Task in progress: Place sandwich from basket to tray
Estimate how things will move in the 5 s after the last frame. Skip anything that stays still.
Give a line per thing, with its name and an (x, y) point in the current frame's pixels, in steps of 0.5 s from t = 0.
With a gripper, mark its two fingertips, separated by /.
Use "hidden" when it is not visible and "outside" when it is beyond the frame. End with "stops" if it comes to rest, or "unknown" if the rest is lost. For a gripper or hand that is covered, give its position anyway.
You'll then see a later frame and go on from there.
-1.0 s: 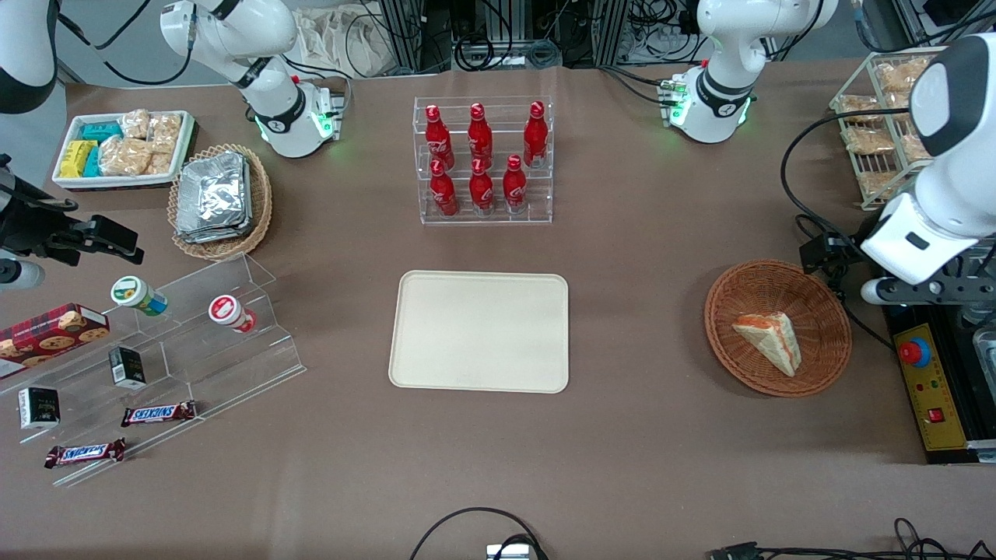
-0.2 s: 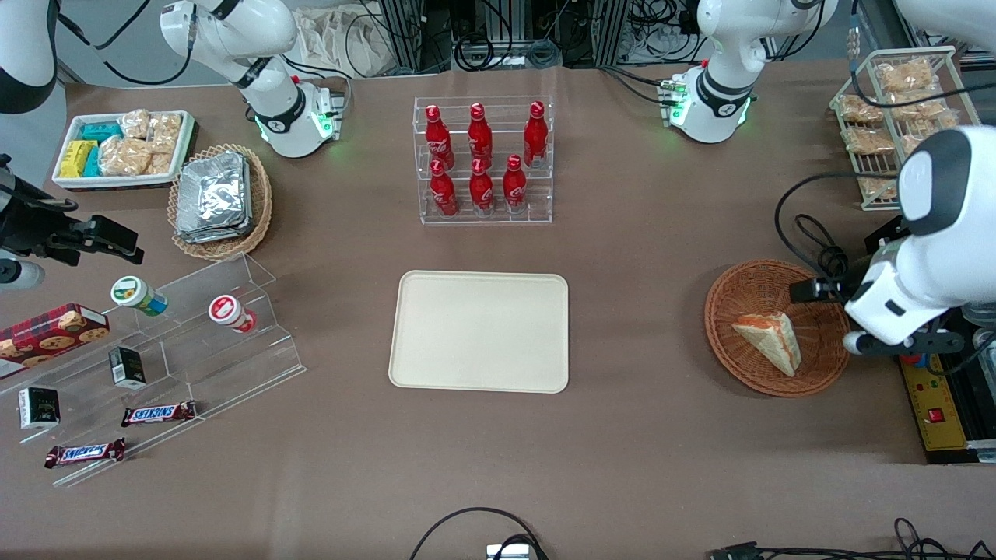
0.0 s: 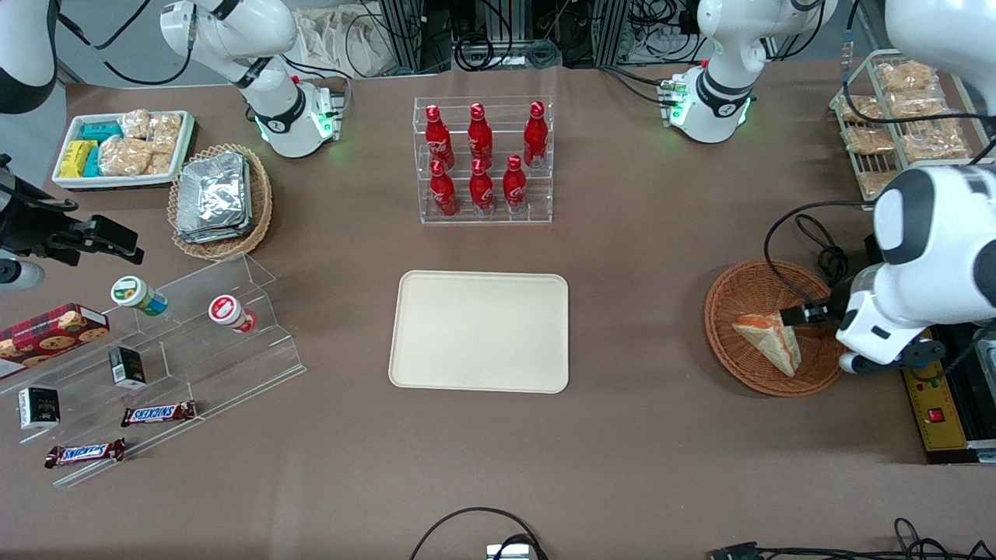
triangular sandwich: (770, 341) (770, 341) (770, 341) (770, 341) (770, 345) (780, 346) (772, 342) (707, 342) hidden (545, 345) hidden
gripper: (788, 317)/(837, 305) (764, 331)/(799, 304) (771, 334)/(801, 306) (761, 341)/(788, 313) (762, 338)/(772, 325) (774, 339)/(782, 330) (788, 324)/(797, 320) (715, 317)/(727, 315) (595, 327)/(606, 326) (542, 326)/(552, 325) (547, 328)/(556, 328)

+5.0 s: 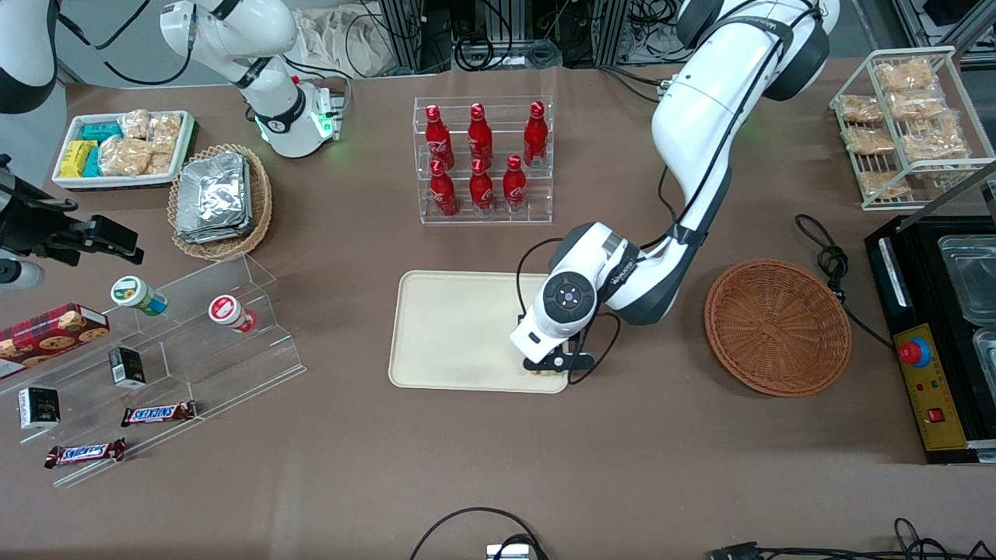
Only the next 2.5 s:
gripper: (547, 328)/(556, 328) (536, 329)/(571, 328) (562, 320)/(604, 320) (619, 278)/(666, 279) (710, 268)/(765, 266) (763, 288)/(820, 280)

